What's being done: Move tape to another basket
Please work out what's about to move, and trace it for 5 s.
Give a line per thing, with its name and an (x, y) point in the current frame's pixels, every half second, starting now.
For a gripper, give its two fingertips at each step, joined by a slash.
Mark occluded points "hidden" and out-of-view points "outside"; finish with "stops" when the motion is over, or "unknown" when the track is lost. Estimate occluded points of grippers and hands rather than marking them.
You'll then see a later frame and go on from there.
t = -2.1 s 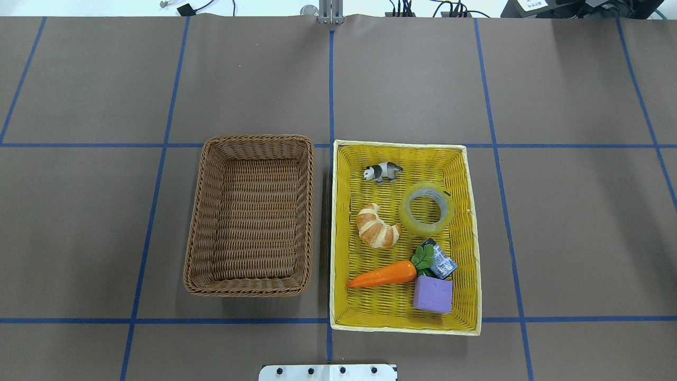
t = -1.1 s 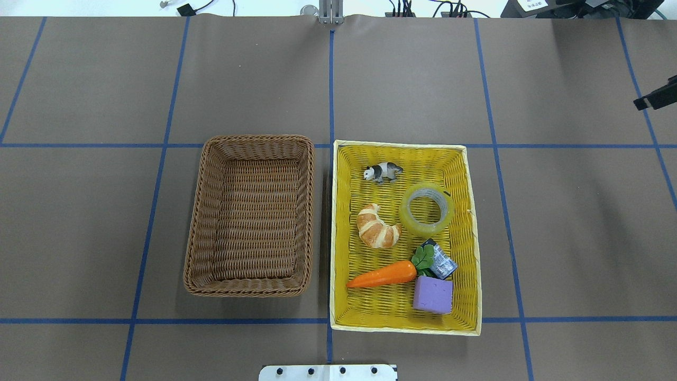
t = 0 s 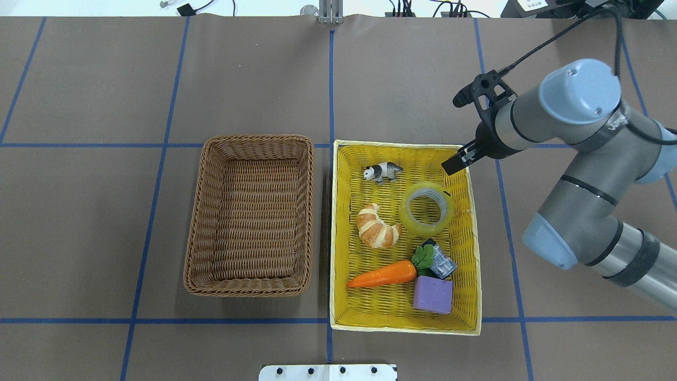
yellowish tape roll: (426, 208) (426, 208) (426, 208) (427, 201) (432, 158) (413, 119) (375, 107) (344, 111) (312, 116) (309, 126) (309, 133)
robot's left gripper: outside outside outside outside outside outside (117, 58)/(140, 67) (223, 103)/(245, 110) (265, 123)/(289, 130) (262, 120)/(287, 127) (259, 115)/(283, 122)
robot's right gripper: (446, 165)/(477, 144) (431, 201)/(460, 178) (428, 206)/(450, 189) (438, 194)/(445, 189) (452, 147)/(459, 143) (434, 108)/(443, 106) (387, 104)/(396, 103) (335, 103)/(345, 103) (317, 118)/(327, 117) (327, 128)/(337, 127) (331, 132)/(340, 131)

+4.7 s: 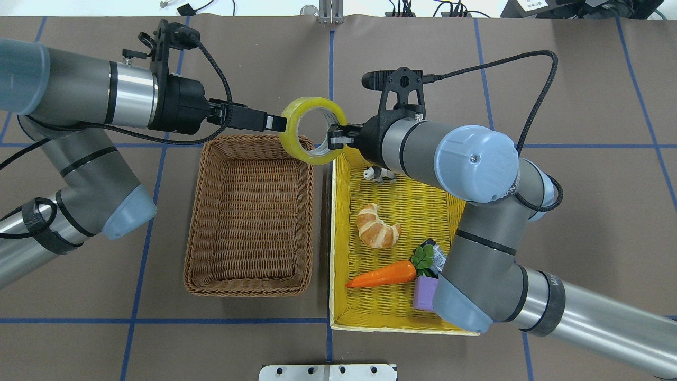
yellowish tape roll: (314, 130) (306, 133) (296, 131) (290, 127) (284, 123) (271, 139) (269, 166) (270, 174) (270, 182) (264, 189) (254, 193)
robot's left gripper: (260, 118)/(285, 125) (259, 116)/(284, 122) (260, 118)/(285, 124) (270, 120)/(285, 120) (260, 118)/(274, 115) (246, 139)/(258, 126) (250, 169)/(261, 157) (253, 178)/(264, 167) (250, 182)/(262, 173) (251, 190)/(264, 183) (217, 162)/(238, 152)
robot's right gripper: (332, 130)/(342, 129) (325, 132)/(335, 131) (316, 131)/(327, 130) (314, 130)/(326, 129) (339, 118)/(378, 119) (464, 75)/(503, 78) (582, 58)/(619, 55) outside outside outside outside

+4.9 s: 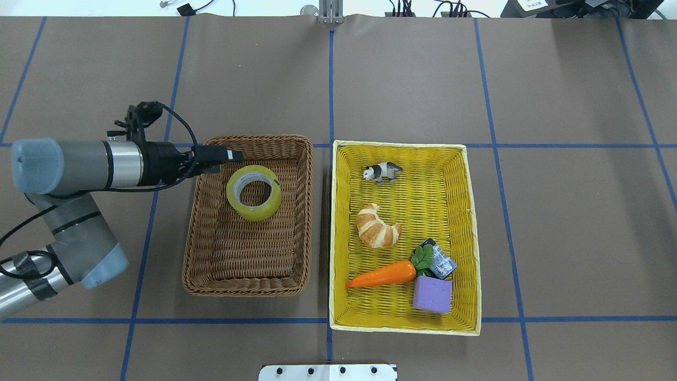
robot's left gripper: (223, 168)/(244, 159) (159, 119)/(183, 113) (46, 74)/(79, 82) outside outside outside outside outside outside stops

